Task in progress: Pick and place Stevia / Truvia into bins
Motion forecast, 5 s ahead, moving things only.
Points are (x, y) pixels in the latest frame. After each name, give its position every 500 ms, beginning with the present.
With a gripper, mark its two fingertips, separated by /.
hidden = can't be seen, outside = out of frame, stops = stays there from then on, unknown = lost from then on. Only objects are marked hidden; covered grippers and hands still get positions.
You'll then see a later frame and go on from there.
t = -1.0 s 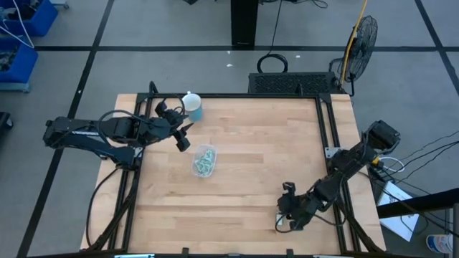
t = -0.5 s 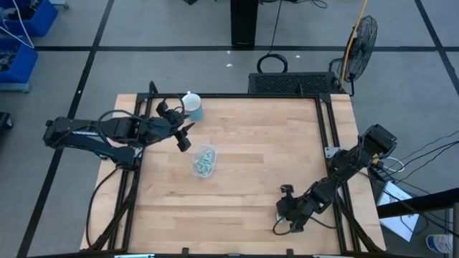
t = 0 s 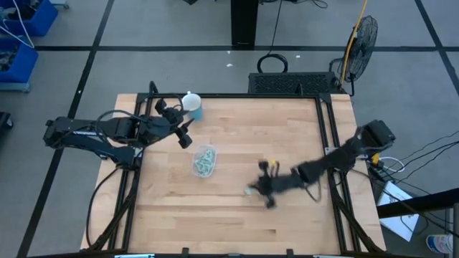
small white and green sweetener packet: (250, 191) (206, 153) stops
robot's left gripper: (190, 112)/(194, 119) (189, 109)/(194, 116) (189, 110)/(194, 116) (164, 111)/(169, 118) (180, 136)/(181, 143) (179, 138)/(180, 145) (181, 141)/(181, 148) stops
robot's right gripper: (249, 187)/(249, 187) (209, 154)/(209, 154) (205, 151)/(205, 146) (221, 152)/(221, 147) (262, 156)/(263, 151) (279, 154)/(280, 149) stops

